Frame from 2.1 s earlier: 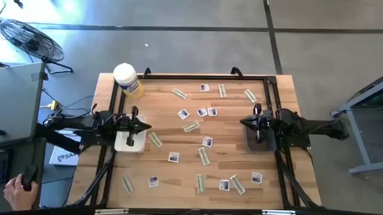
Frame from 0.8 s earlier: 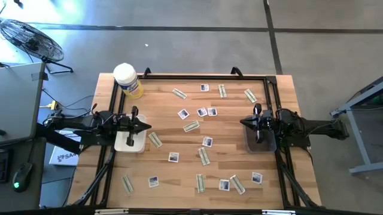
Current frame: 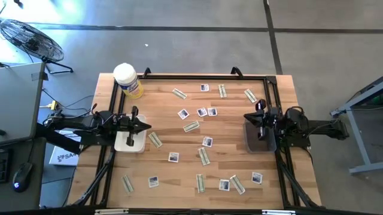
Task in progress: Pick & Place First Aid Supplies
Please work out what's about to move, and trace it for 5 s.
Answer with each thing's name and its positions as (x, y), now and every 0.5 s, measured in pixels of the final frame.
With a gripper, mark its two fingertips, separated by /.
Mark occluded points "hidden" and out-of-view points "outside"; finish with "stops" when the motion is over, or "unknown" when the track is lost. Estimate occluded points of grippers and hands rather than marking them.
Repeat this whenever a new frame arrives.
square alcohol wipe packet: (212, 112) (212, 112) (212, 112) (212, 112) hidden hidden hidden hidden hidden (215, 111) (227, 114)
robot's right gripper: (244, 115)/(244, 115) (249, 107)/(249, 107) (235, 101)/(235, 101) (214, 106)/(214, 106) (211, 110)/(214, 105) (209, 118)/(211, 114) (207, 118)/(209, 113) (209, 116)/(211, 112) (211, 113)/(211, 113) (211, 110)/(211, 110) (224, 119)/(224, 119)

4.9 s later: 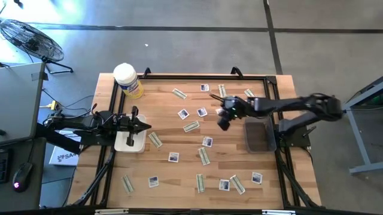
square alcohol wipe packet: (221, 112) (250, 125) hidden hidden hidden hidden (256, 126) stops
robot's right gripper: (219, 115)/(219, 115) (248, 129)/(248, 129) (251, 131)/(251, 131) (253, 127)/(253, 126) (250, 126)/(253, 124) (223, 119)/(225, 116) (201, 115)/(204, 112) (199, 117)/(201, 115) (198, 121)/(199, 119) stops

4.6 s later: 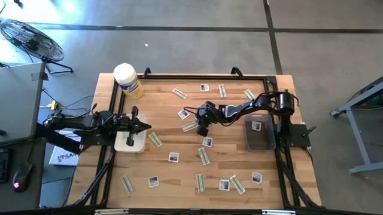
wrapped adhesive bandage: (190, 127) (190, 125) (190, 124) (194, 123) (197, 124) stops
robot's right gripper: (196, 121)/(197, 119) (197, 119)/(198, 118) (198, 117)/(198, 117) (200, 117)/(200, 117) (203, 119)/(204, 117) (203, 117)/(205, 113) (204, 118)/(206, 116) (205, 117)/(205, 117) (216, 119)/(216, 119) (246, 128)/(246, 128) (252, 128)/(252, 128)

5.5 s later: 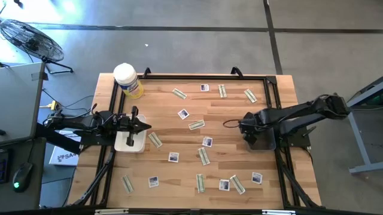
robot's right gripper: (255, 128)/(255, 128) (254, 124)/(255, 123) (251, 126)/(253, 124) (212, 119)/(214, 117) (187, 119)/(188, 117) (182, 119)/(182, 116) (181, 118)/(182, 115) (181, 121)/(182, 117) (183, 118)/(184, 117) (187, 116)/(187, 116) (227, 132)/(227, 132)

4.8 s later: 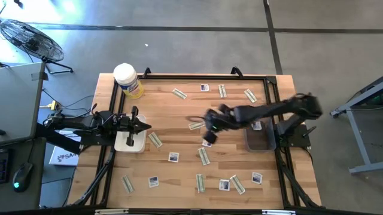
robot's right gripper: (209, 124)/(209, 124) (242, 132)/(242, 132) (253, 136)/(253, 136) (254, 133)/(254, 133) (255, 135)/(256, 134) (255, 133)/(256, 132) (243, 159)/(245, 158) (249, 183)/(251, 181) (253, 186)/(257, 184) stops

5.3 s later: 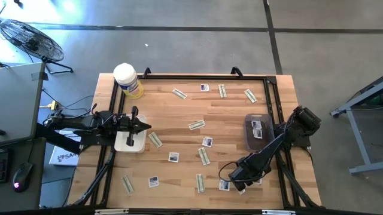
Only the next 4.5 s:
square alcohol wipe packet: (257, 179) (255, 179) hidden hidden hidden hidden hidden hidden hidden (257, 131)
robot's right gripper: (252, 182)/(254, 181) (251, 182)/(251, 182) (247, 180)/(247, 180) (253, 149)/(253, 149) (259, 133)/(259, 133) (259, 137)/(259, 137) (258, 136)/(258, 136) (258, 136)/(258, 136) (258, 135)/(260, 134) (233, 144)/(235, 143)

